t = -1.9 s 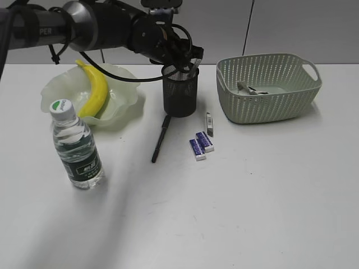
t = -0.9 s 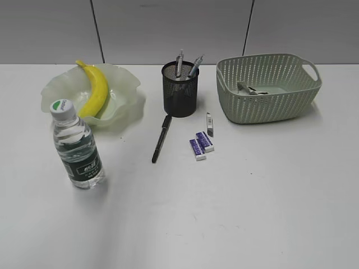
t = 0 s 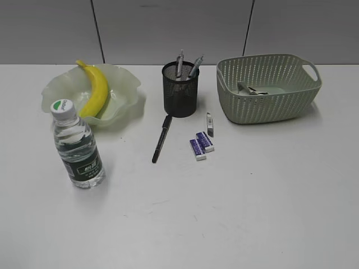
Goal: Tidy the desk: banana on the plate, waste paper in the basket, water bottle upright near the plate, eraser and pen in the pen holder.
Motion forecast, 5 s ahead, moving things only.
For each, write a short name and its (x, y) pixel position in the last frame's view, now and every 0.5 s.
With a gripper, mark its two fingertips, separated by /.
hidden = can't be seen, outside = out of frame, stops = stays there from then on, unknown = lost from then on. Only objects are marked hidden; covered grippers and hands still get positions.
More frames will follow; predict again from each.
black pen: (162, 138) (162, 138) (162, 138) (162, 138) (162, 138) (162, 138) (162, 138) (159, 137) (159, 137) (159, 137) (153, 138)
robot's right gripper: outside outside outside (204, 69)/(226, 63) (153, 105)/(176, 105) (150, 138)/(170, 140) (157, 147)/(163, 147) (139, 113)/(140, 114) (141, 121)/(159, 121) (147, 137)/(163, 136) (150, 138)/(154, 138)

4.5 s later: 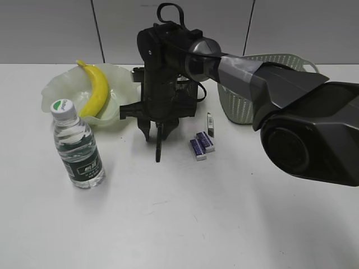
black pen: (159, 137) (153, 136) (155, 91) (158, 66) (163, 54) (168, 42) (175, 35) (177, 39) (176, 52) (174, 68) (175, 80)
robot's right gripper: (147, 137)/(163, 137) (150, 138)/(154, 138) (147, 100)/(151, 100) (167, 34)/(171, 33) outside (162, 30)/(166, 29) (171, 39)/(175, 38) (179, 38)/(182, 38) (178, 62)/(181, 62) (170, 70)/(190, 67) (181, 40)/(205, 33)

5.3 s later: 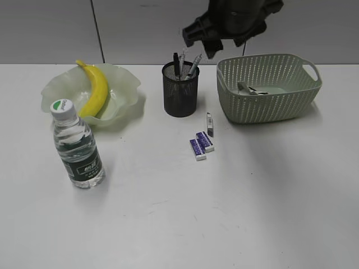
blue and white eraser: (197, 150) (197, 150) (197, 150) (197, 150) (197, 150) (197, 150) (197, 150) (197, 150) (203, 149) (209, 127) (189, 87)
blue and white eraser: (205, 142) (205, 142) (205, 142) (205, 142) (205, 142) (205, 142) (205, 142) (205, 142) (211, 141) (214, 139) (215, 139)
robot's left gripper: outside outside outside outside outside (140, 86)/(158, 91) (185, 119)/(208, 119) (190, 150)/(212, 151) (199, 155)/(212, 156) (205, 144)/(214, 144) (187, 86)/(197, 86)
robot's right gripper: (210, 54)/(235, 44) (291, 72)/(314, 63) outside/(221, 17) outside stops

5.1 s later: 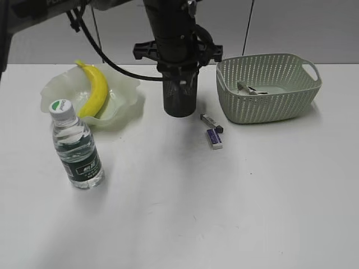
robot's left gripper: (179, 82)/(188, 82) (172, 52)/(181, 51) (177, 68)/(185, 67) (179, 67)/(194, 64) (146, 26)/(165, 24) outside outside outside stops
robot's right gripper: outside outside outside outside outside outside outside outside (333, 125)/(351, 110) (225, 68)/(240, 57) (205, 94)/(220, 81)

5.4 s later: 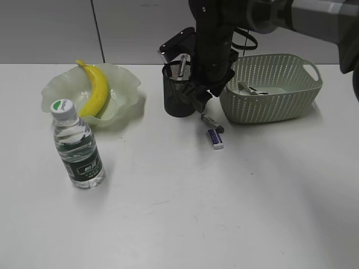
robot's right gripper: (199, 109)/(214, 96) (200, 109)/(215, 96) (199, 116)/(213, 104) (203, 122)/(211, 114) (208, 117)/(208, 116) (199, 110)/(200, 110) (202, 108)/(203, 108) (193, 105)/(199, 101) (191, 123)/(202, 115) (199, 119)/(209, 111) (199, 120)/(207, 114)

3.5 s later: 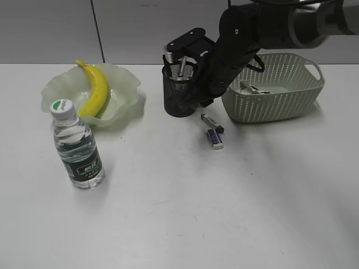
pale green basket: (271, 87) (272, 88) (273, 88) (274, 88) (275, 89) (276, 89) (276, 89) (276, 89) (276, 89) (277, 89) (285, 91)
crumpled waste paper: (254, 90) (255, 90) (255, 90) (256, 90) (257, 90) (257, 90) (257, 90) (257, 90) (258, 90) (260, 90) (274, 92)
robot's right gripper: (193, 105)/(199, 101) (191, 123)/(202, 116) (199, 119)/(209, 111) (200, 120)/(206, 115) (206, 114)/(206, 114) (201, 121)/(205, 117) (201, 122)/(210, 115) (199, 123)/(212, 113) (202, 126)/(215, 116) (205, 124)/(218, 115) (206, 128)/(209, 125)

